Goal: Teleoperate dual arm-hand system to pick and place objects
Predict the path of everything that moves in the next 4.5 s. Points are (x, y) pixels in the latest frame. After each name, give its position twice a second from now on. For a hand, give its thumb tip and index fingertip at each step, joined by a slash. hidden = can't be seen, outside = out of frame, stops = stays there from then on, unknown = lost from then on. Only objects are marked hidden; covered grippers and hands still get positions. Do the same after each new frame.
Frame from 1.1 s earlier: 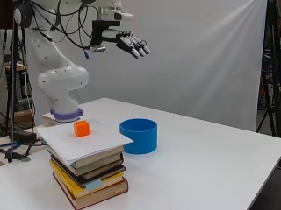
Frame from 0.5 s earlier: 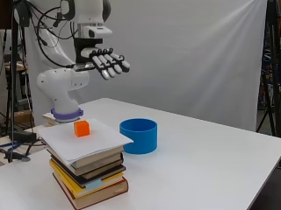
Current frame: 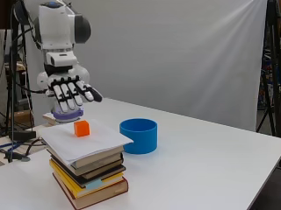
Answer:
orange cube: (82, 129) (81, 128) (88, 116) (94, 113) (95, 119) (96, 125) (129, 82) (148, 104) hidden hidden
five-fingered robot hand: (100, 99)/(91, 100) (97, 113)/(99, 115) (97, 111)/(104, 113) (101, 108)/(108, 110) (99, 115)/(104, 118) (97, 121)/(101, 126) (130, 78)/(136, 81) (148, 101)/(155, 104) (156, 78)/(163, 81) (164, 55)/(172, 57)

